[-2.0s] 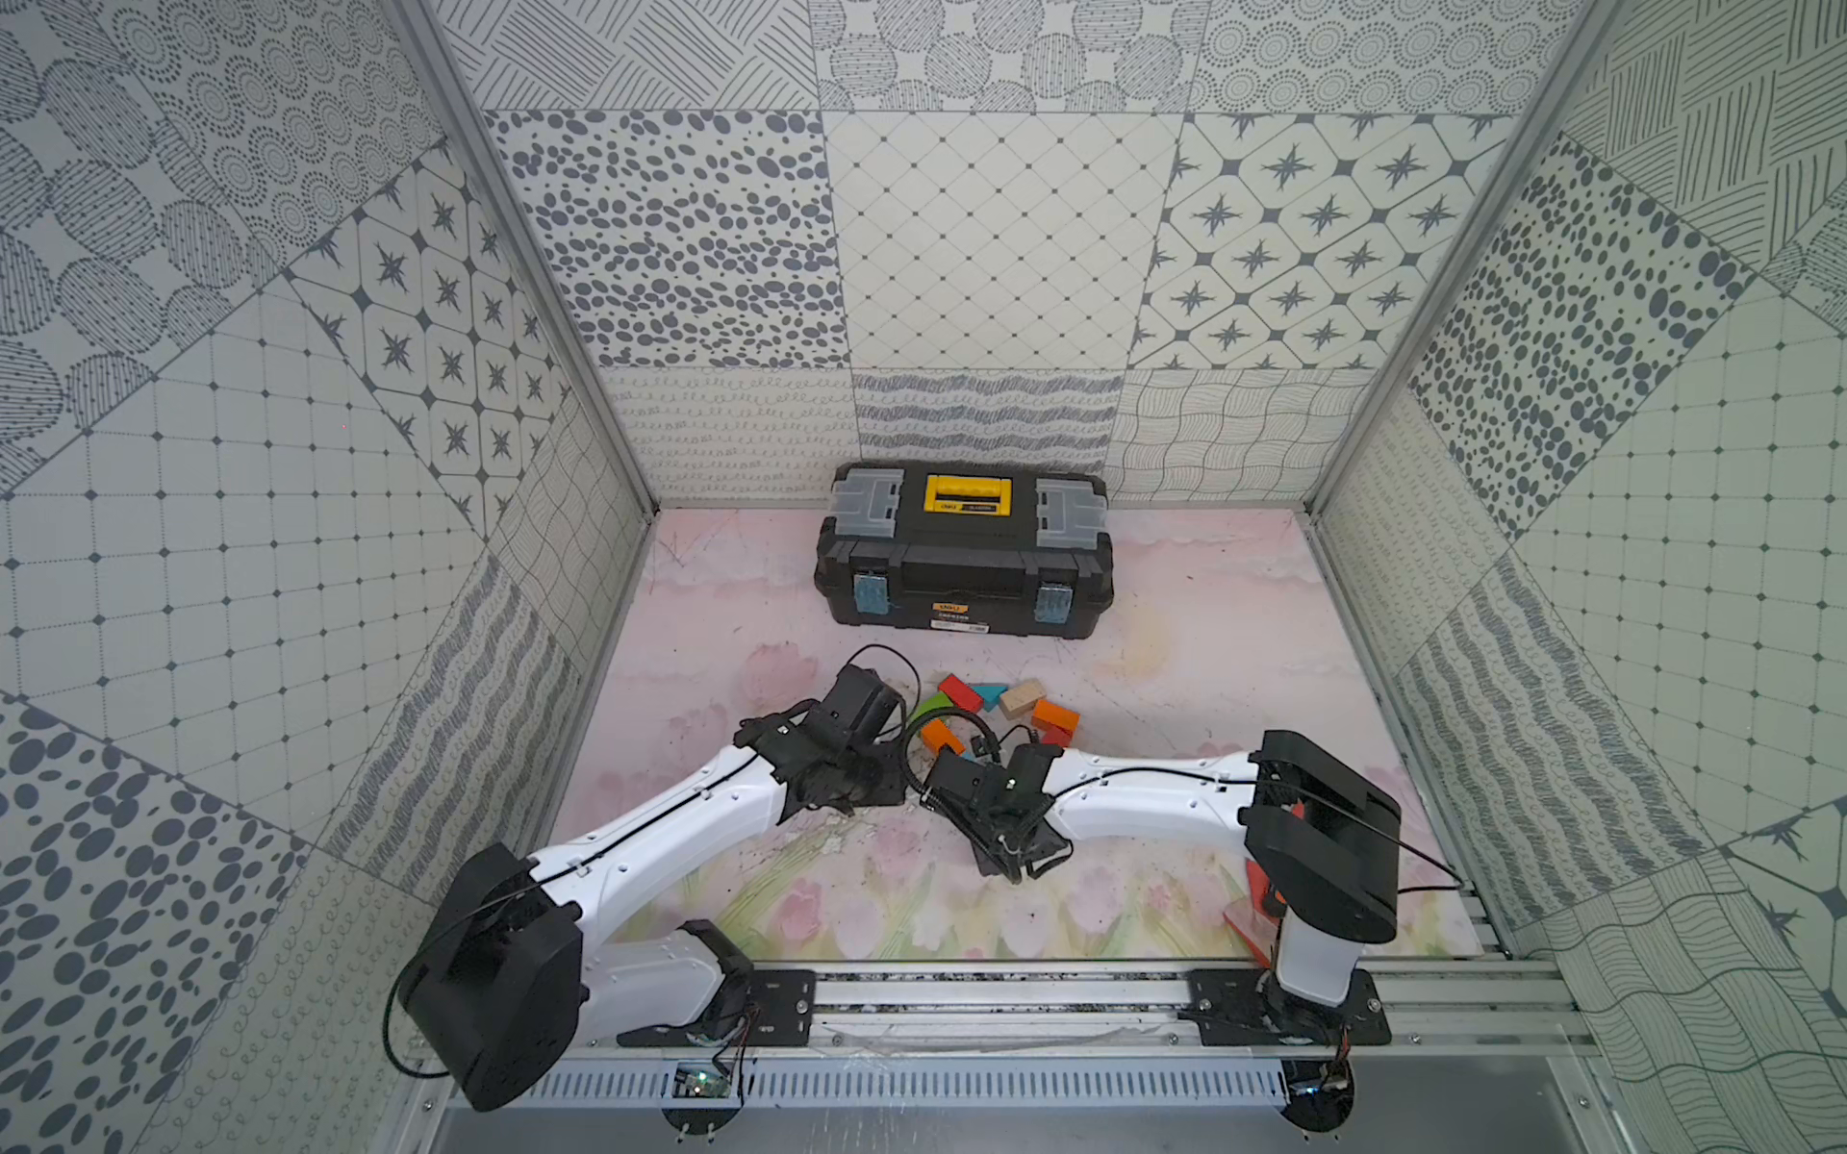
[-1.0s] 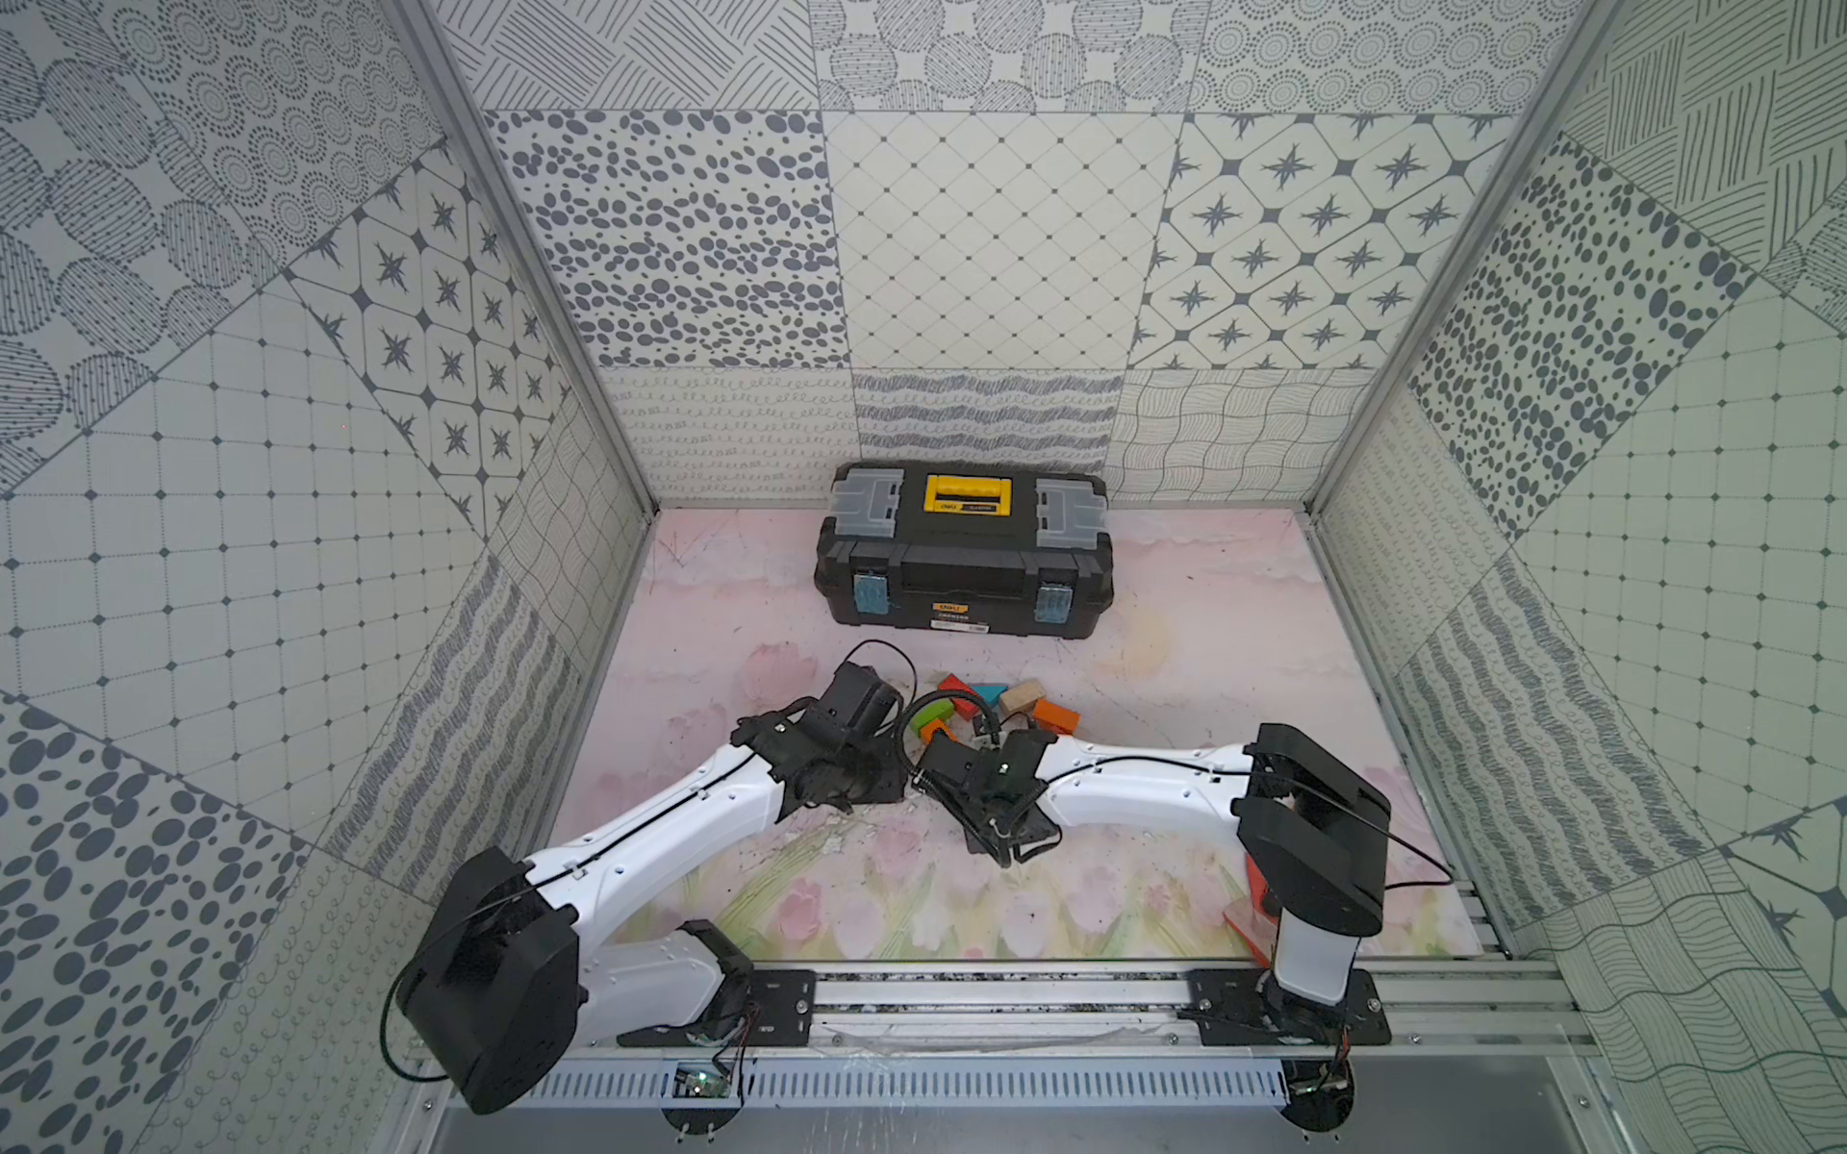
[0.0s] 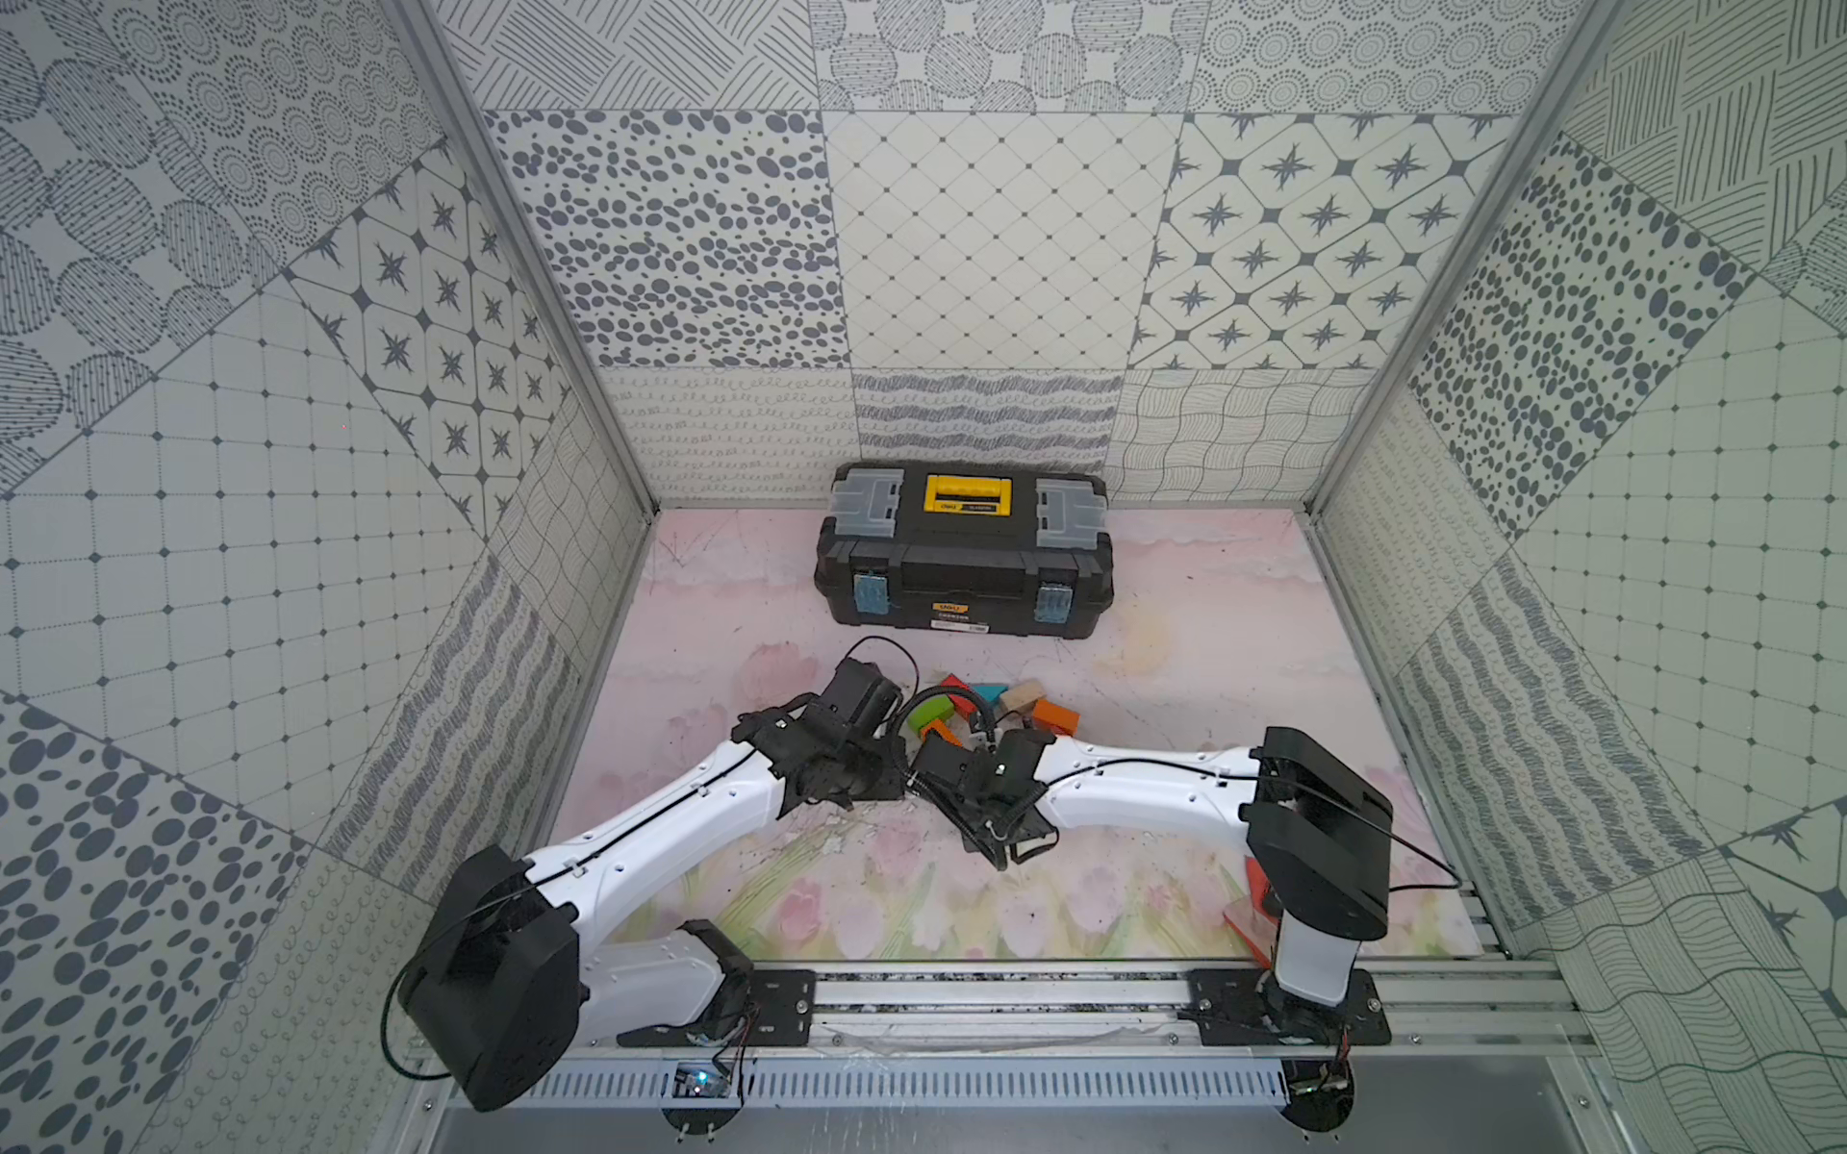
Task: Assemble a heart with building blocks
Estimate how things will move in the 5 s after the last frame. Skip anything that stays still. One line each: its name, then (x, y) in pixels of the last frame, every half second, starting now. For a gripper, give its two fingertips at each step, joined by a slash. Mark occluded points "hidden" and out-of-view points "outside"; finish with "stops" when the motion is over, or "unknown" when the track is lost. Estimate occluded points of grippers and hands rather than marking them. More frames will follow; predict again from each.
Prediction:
robot's left gripper: (876, 775)/(907, 774) (876, 774)/(906, 773) (875, 773)/(905, 771) (875, 772)/(905, 771) (878, 760)/(910, 758) (880, 762)/(904, 761) (931, 837)/(948, 835) (972, 826)/(991, 822) (952, 815)/(979, 810) (800, 659)/(861, 643) (755, 693)/(808, 677)
robot's right gripper: (987, 822)/(1015, 816) (987, 831)/(1012, 825) (989, 827)/(1012, 822) (987, 820)/(1009, 815) (1005, 768)/(1057, 762) (1077, 737)/(1131, 739) (1080, 711)/(1127, 716) (1087, 716)/(1132, 722) (1101, 714)/(1149, 722) (1112, 673)/(1181, 687) (1012, 726)/(1075, 703)

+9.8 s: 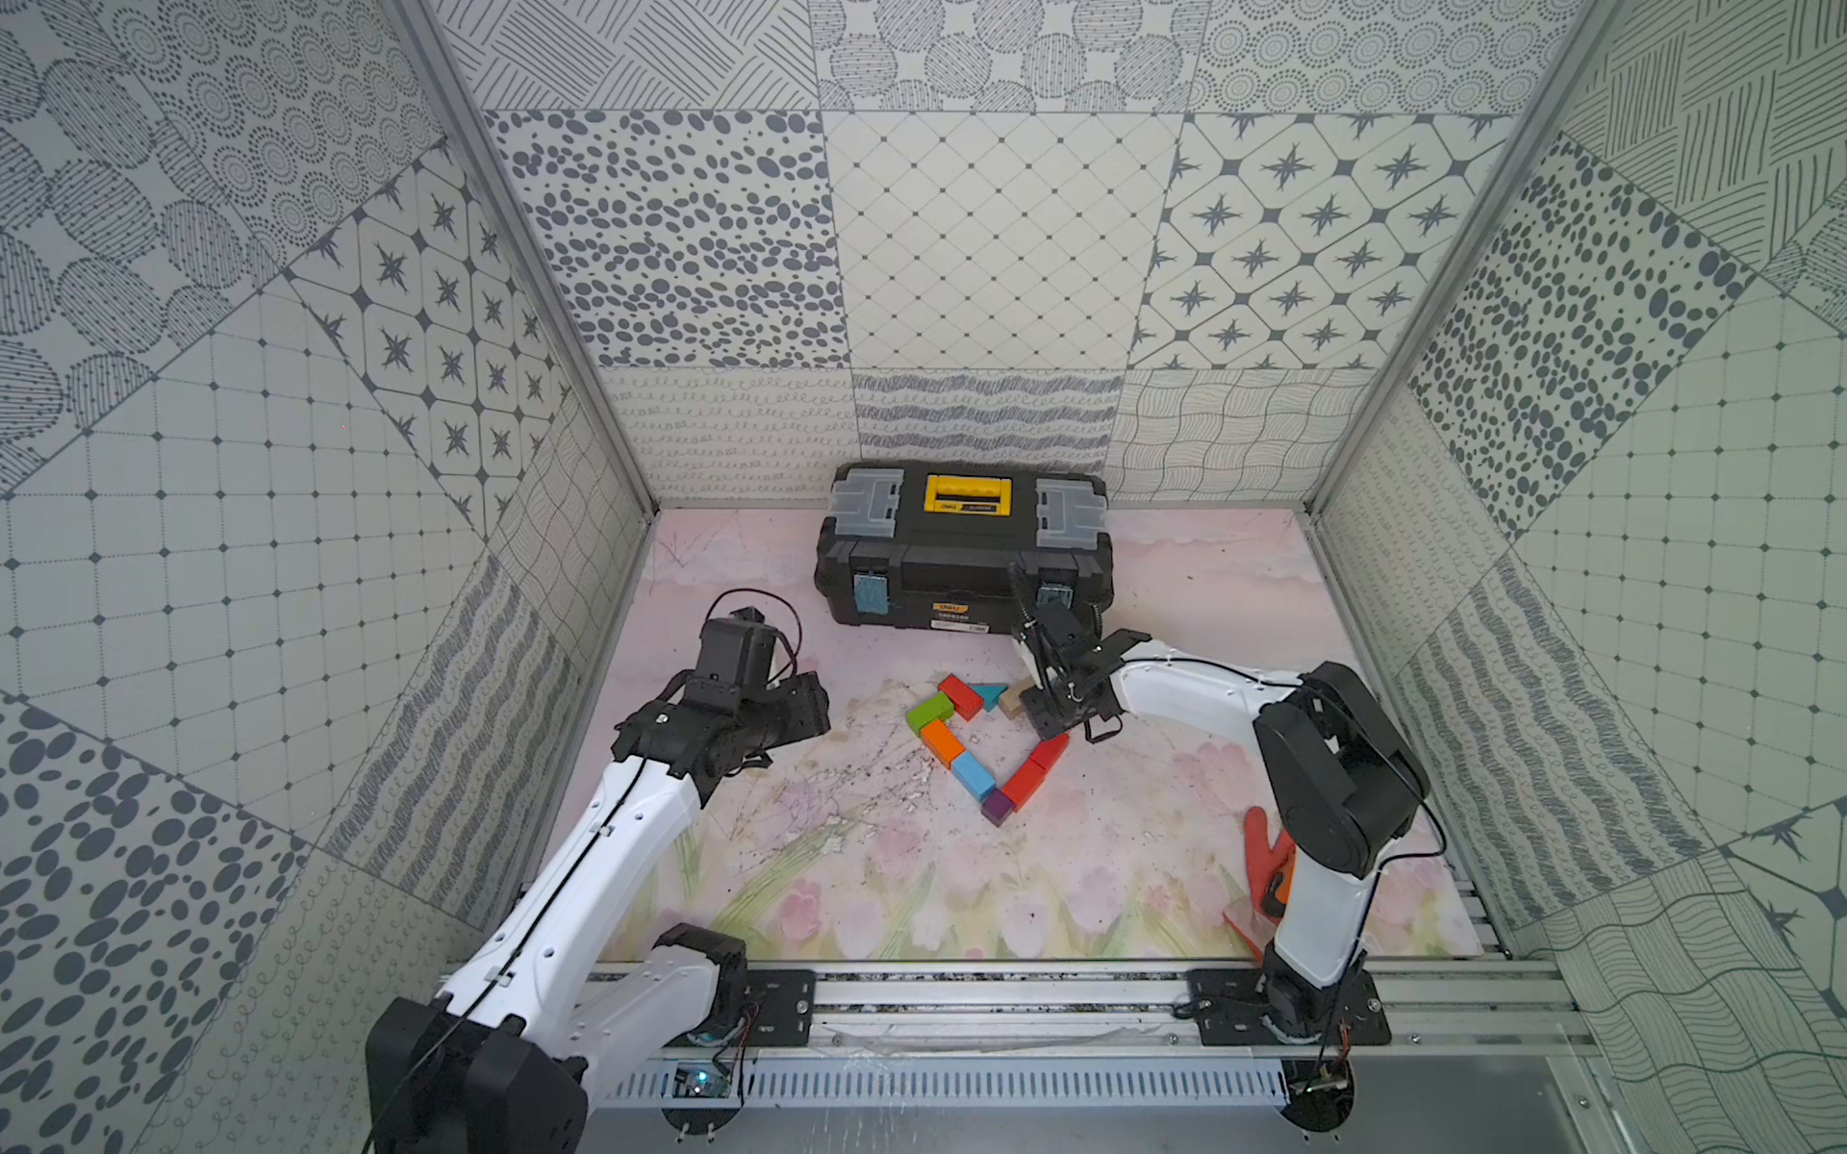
robot's left gripper: (775, 713)/(824, 699) (774, 713)/(824, 698) (779, 714)/(828, 700) (782, 716)/(829, 702) (784, 716)/(831, 702) (813, 733)/(847, 723) (912, 851)/(929, 849) (979, 840)/(993, 838) (983, 835)/(997, 832) (980, 832)/(997, 828) (939, 769)/(982, 764)
robot's right gripper: (1033, 720)/(1059, 707) (1028, 724)/(1071, 704) (1066, 753)/(1113, 741) (1056, 760)/(1102, 749) (1039, 785)/(1086, 770) (1040, 800)/(1097, 783) (1028, 811)/(1086, 795) (1066, 798)/(1128, 798) (1064, 799)/(1124, 798) (1065, 800)/(1126, 799) (1102, 724)/(1176, 732)

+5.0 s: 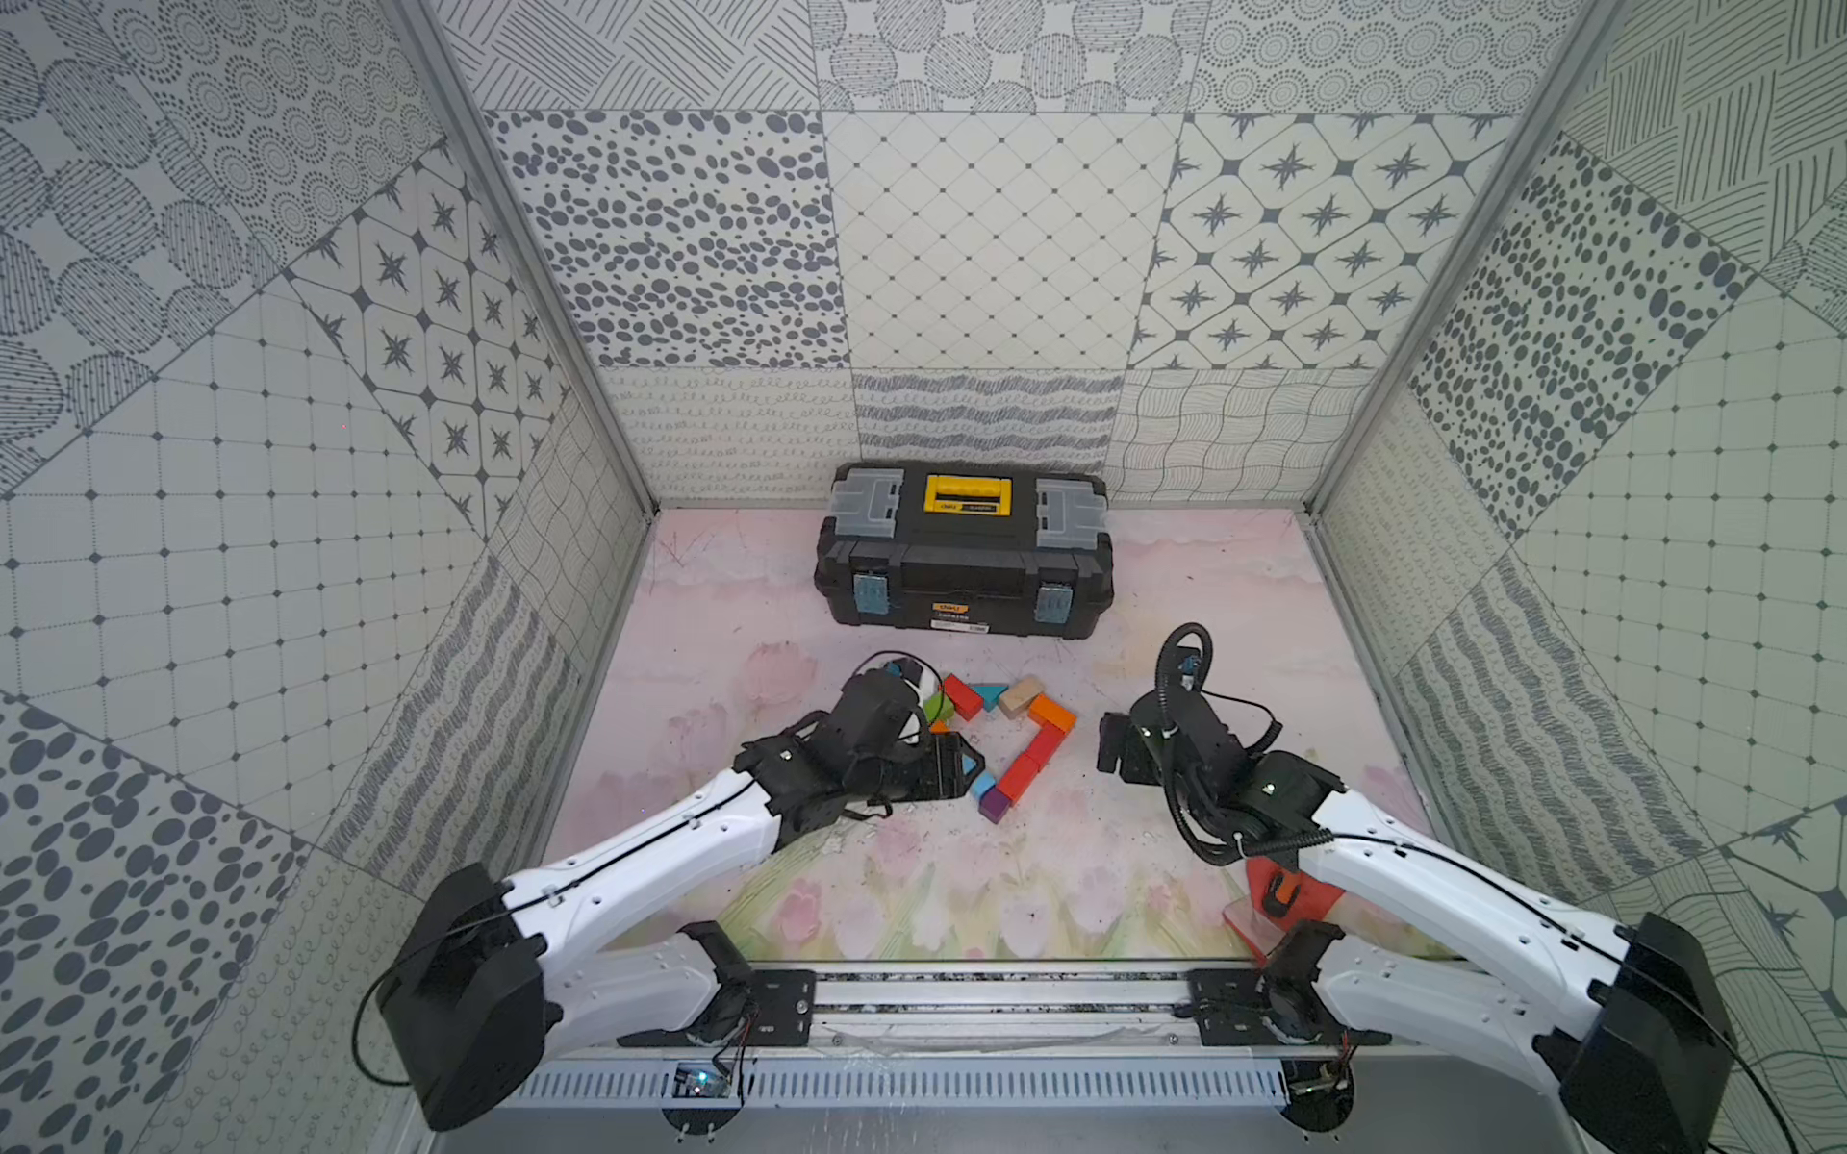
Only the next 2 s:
robot's left gripper: (939, 769)/(982, 764) (727, 684)/(792, 666) (697, 712)/(765, 696) (705, 684)/(773, 673) (709, 677)/(777, 668)
robot's right gripper: (1102, 724)/(1176, 732) (1243, 678)/(1318, 700) (1223, 663)/(1288, 680) (1189, 653)/(1255, 661) (1189, 653)/(1256, 661)

